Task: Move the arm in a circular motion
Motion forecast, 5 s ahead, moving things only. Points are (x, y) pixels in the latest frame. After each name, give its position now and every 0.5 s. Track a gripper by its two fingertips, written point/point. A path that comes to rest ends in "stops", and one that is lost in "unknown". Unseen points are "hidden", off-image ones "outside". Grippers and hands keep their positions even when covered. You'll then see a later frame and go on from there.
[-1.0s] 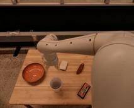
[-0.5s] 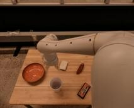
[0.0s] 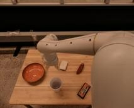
robot's right gripper: (46, 71)/(59, 70) (46, 71)/(59, 70) (46, 72)/(59, 70) (55, 68)/(67, 68) (67, 57)/(78, 58) (64, 48)/(75, 49) (53, 47)/(64, 46) (44, 55)/(55, 52) (38, 66)/(49, 60) (45, 75)/(57, 68) (60, 70)/(72, 66)

